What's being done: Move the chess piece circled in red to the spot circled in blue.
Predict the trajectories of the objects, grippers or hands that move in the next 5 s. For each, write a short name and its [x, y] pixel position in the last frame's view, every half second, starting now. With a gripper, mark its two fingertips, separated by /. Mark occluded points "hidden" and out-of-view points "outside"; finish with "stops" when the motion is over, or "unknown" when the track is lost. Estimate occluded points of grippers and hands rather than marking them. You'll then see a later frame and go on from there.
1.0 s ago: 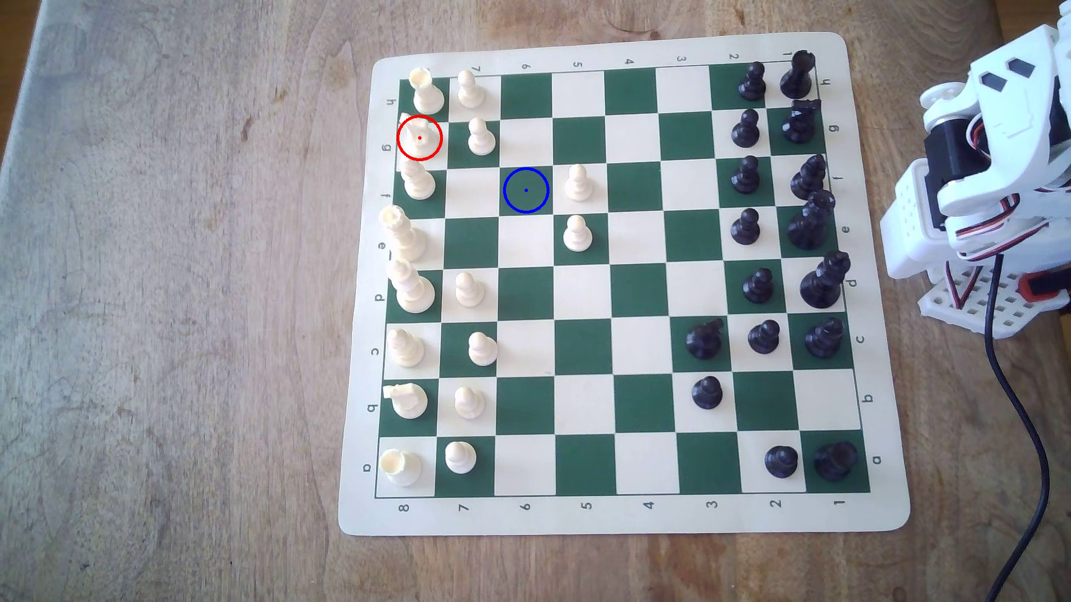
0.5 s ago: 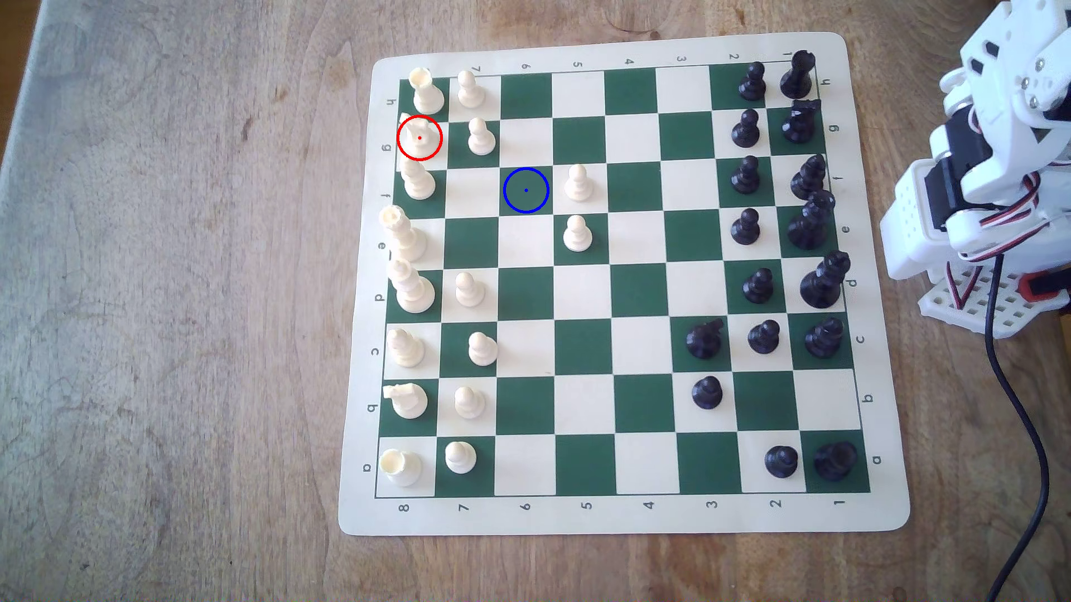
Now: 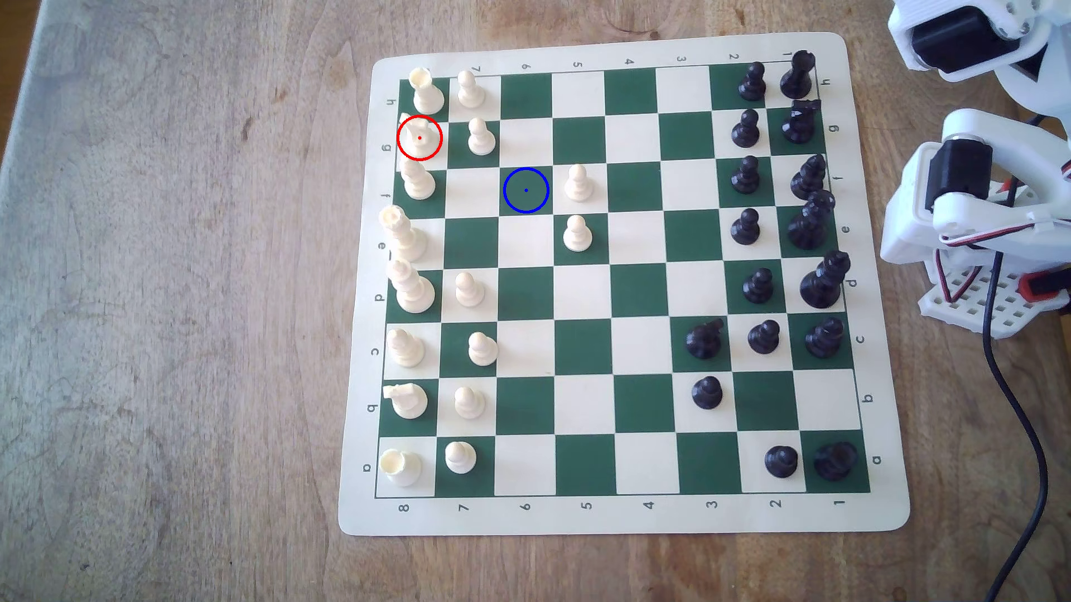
white chess knight: [420, 134] [420, 134] [420, 134] [420, 134] [420, 134] [420, 134] [420, 134] [420, 134] [420, 134] [420, 134] [434, 112]
gripper: outside [690, 16]/[690, 17] [522, 26]/[521, 28] [453, 47]/[448, 62] [409, 80]/[405, 93] [409, 106]/[404, 123] [412, 102]/[406, 118] [407, 114]/[400, 129] [411, 130]/[405, 146] [408, 128]/[407, 131] [399, 109]/[398, 113]

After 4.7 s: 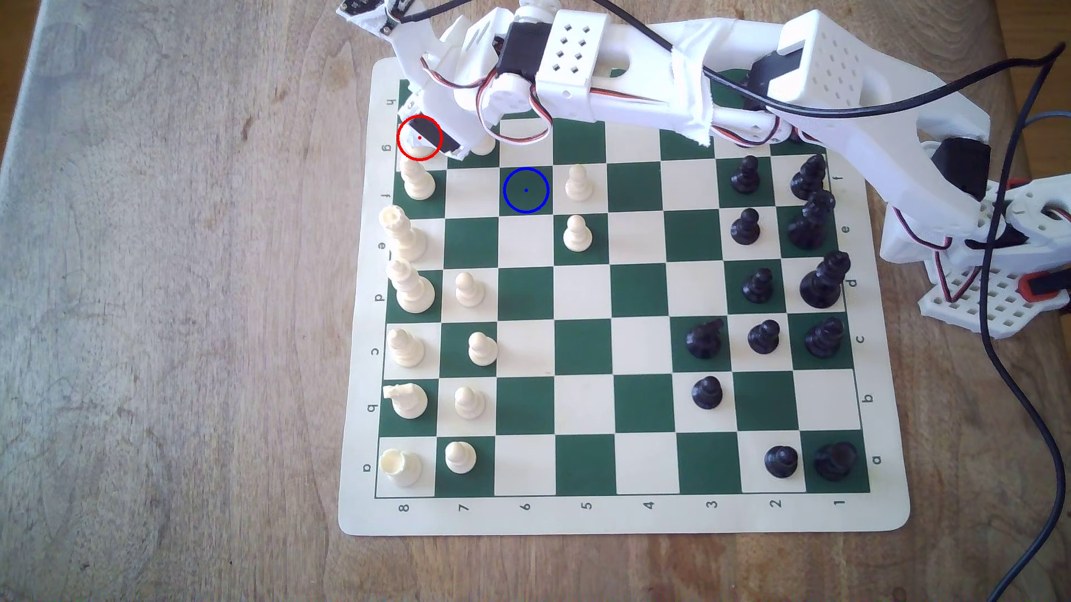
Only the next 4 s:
white chess knight: [420, 134] [443, 97] [466, 61] [521, 126] [528, 163] [527, 177] [525, 184] stops
gripper: [408, 127]/[406, 131] [381, 72]/[379, 76] [450, 45]/[448, 49] [511, 119]/[509, 124] [514, 148]/[513, 153] [519, 170]/[518, 175] [512, 181]/[512, 186] [503, 170]/[503, 175] [503, 173]/[502, 179]

